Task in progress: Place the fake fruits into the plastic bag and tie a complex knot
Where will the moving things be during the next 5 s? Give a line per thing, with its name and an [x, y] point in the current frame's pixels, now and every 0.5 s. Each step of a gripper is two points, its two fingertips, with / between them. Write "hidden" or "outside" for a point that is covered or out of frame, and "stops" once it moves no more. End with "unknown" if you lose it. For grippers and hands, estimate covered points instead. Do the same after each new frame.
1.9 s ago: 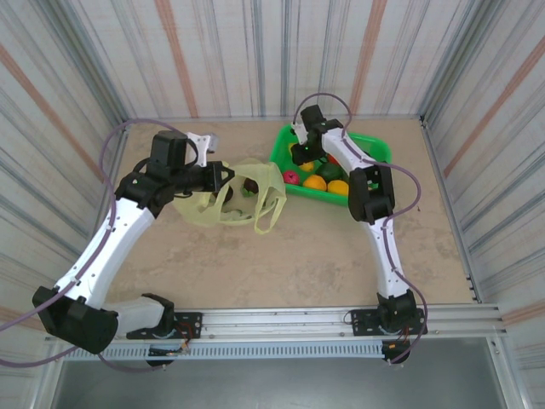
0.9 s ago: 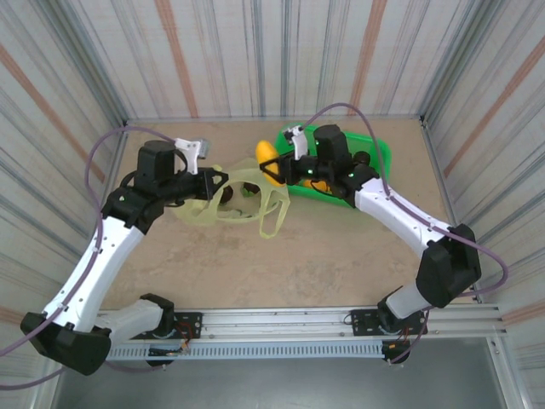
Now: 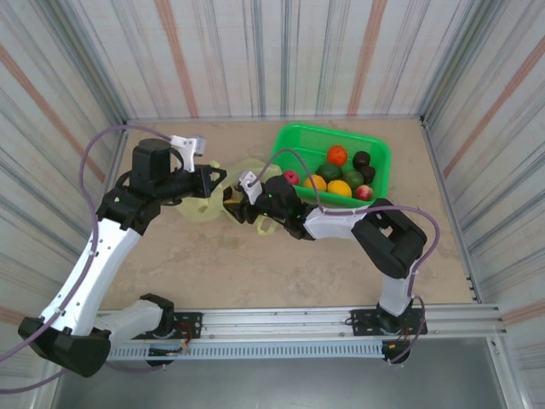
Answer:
dark green avocado: [329, 172] [329, 172] [329, 172] [329, 172] [329, 172] [329, 172] [329, 172] [329, 172] [329, 160] [311, 160] [272, 180]
robot's left gripper: [225, 174]/[225, 174] [224, 175]/[224, 175] [221, 182]/[221, 182] [224, 182]/[224, 182] [228, 184]/[228, 184] [231, 186]/[231, 186] [234, 188]/[234, 188] [233, 189]/[233, 189] [232, 188]/[232, 188] [230, 187]/[230, 187] [228, 185]/[228, 185]
robot's right gripper: [223, 205]/[235, 188] [225, 201]/[237, 184] [241, 205]/[251, 189] [302, 149]/[320, 148] [328, 153]/[351, 159] [321, 154]/[345, 158] [315, 166]/[343, 170] [315, 170]/[339, 173] [318, 156]/[340, 160] [305, 148]/[327, 152] [255, 191]/[276, 191]

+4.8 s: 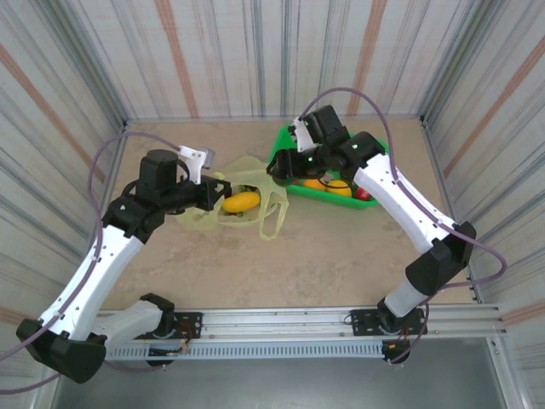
dark green avocado: [284, 175] [256, 189] [232, 203] [227, 212] stops
dark brown fruit: hidden hidden [367, 174] [367, 174] [367, 174] hidden hidden hidden [364, 171] [357, 158] [350, 145]
robot's right gripper: [270, 171]/[292, 171] [236, 196]/[257, 197] [214, 199]/[241, 202] [228, 201]/[244, 201] [250, 190]/[260, 189] [328, 167]/[341, 170] [353, 164]/[369, 167] [354, 164]/[373, 168] [351, 168]/[372, 171] [352, 170]/[367, 172] [342, 140]/[359, 143]

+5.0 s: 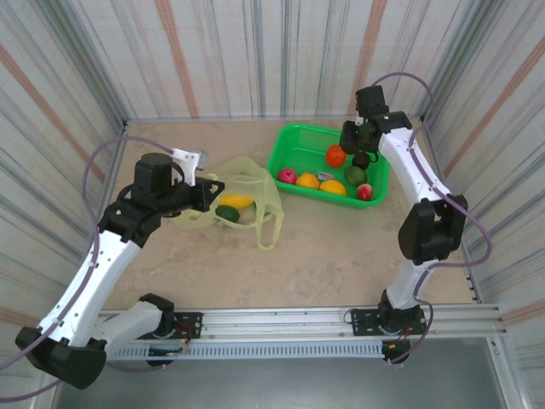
dark brown fruit: [350, 145] [300, 176] [250, 207] [243, 213] [246, 213] stops
robot's right gripper: [343, 140]/[360, 143] [266, 176]/[281, 173] [234, 218]/[248, 212] [218, 190]/[233, 185] [221, 206]/[240, 200] [232, 196]/[246, 192] [288, 167]/[299, 167] [332, 148]/[350, 152] [349, 151]/[367, 156] [350, 157]/[370, 162] [352, 156]/[367, 160]

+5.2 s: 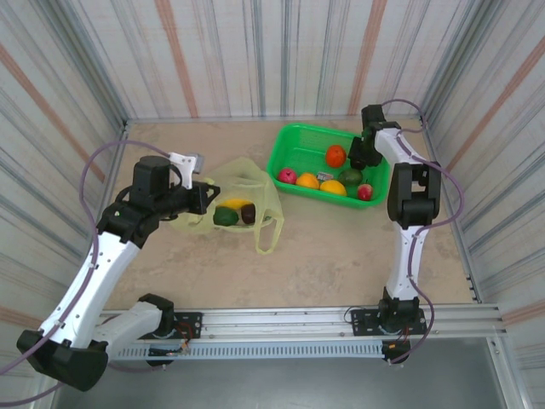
dark purple fruit: [359, 160] [326, 166] [284, 185] [246, 204] [227, 209] hidden hidden hidden hidden hidden hidden
green plastic basket: [330, 164] [330, 164] [330, 164] [330, 164] [330, 164] [330, 164] [330, 164] [330, 160] [331, 143] [331, 128] [331, 128]
robot's right gripper: [353, 157]/[367, 161] [340, 145]/[355, 149] [279, 185]/[292, 183] [239, 216]/[251, 209] [212, 206]/[226, 199] [217, 209]/[231, 203] [269, 186]/[276, 184] [320, 209]/[336, 211] [324, 161]/[345, 166] [284, 189]/[296, 175] [273, 262]/[268, 243]

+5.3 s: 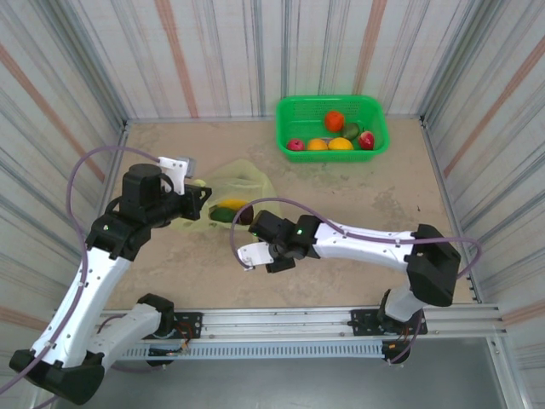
yellow-green plastic bag: [232, 201] [232, 201] [232, 201] [246, 198] [261, 195] [259, 182] [264, 169] [271, 178] [279, 181] [287, 183] [287, 183]
yellow mango: [233, 206] [233, 205] [233, 204] [259, 216] [289, 228] [278, 222] [280, 199] [295, 207] [300, 211] [304, 214] [304, 214]
dark green avocado: [224, 216] [223, 214] [223, 214] [243, 223] [266, 233] [256, 223] [259, 199] [272, 213] [276, 216] [280, 219] [279, 219]
dark purple fruit: hidden hidden hidden hidden hidden hidden [256, 177] hidden hidden [280, 197] [280, 196]
robot's left gripper: [210, 192]/[210, 192] [209, 192]/[209, 192] [209, 193]/[209, 193] [209, 172]/[209, 172] [209, 128]/[209, 128] [211, 122]/[211, 122] [228, 133]/[228, 133] [226, 135]/[234, 137] [219, 156]/[235, 164] [212, 163]/[233, 178] [239, 167]/[253, 193]
robot's right gripper: [269, 265]/[265, 249] [265, 254]/[261, 240] [266, 255]/[264, 246] [269, 184]/[269, 184] [286, 111]/[286, 111] [312, 117]/[312, 117] [316, 125]/[316, 125] [318, 117]/[318, 117] [317, 118]/[317, 118] [319, 117]/[319, 117] [313, 117]/[313, 117]

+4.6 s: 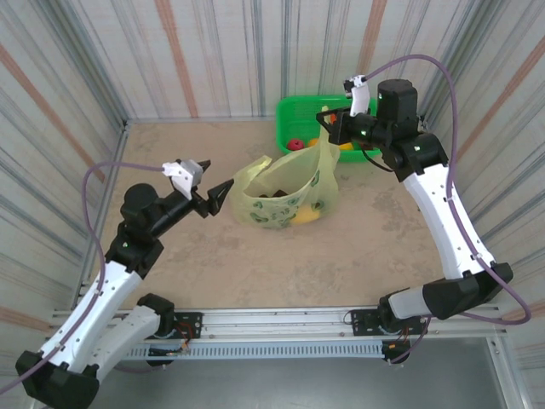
dark purple fruit: [280, 197] [280, 196] [279, 195] hidden hidden hidden hidden hidden [298, 198] stops
robot's left gripper: [211, 164]/[232, 181] [243, 164]/[256, 190] [258, 163]/[265, 181] [261, 165]/[261, 165] [258, 161]/[258, 161] [259, 162]/[259, 162] [259, 162]/[259, 162] [259, 162]/[259, 162] [242, 152]/[256, 167] [247, 147]/[257, 163] [261, 159]/[266, 174]
robot's right gripper: [318, 117]/[318, 117] [312, 117]/[312, 117] [310, 113]/[310, 113] [310, 111]/[321, 110] [301, 105]/[322, 98] [242, 132]/[259, 126] [234, 135]/[249, 130] [242, 133]/[242, 133] [250, 116]/[250, 116] [250, 136]/[250, 136] [253, 140]/[253, 140]

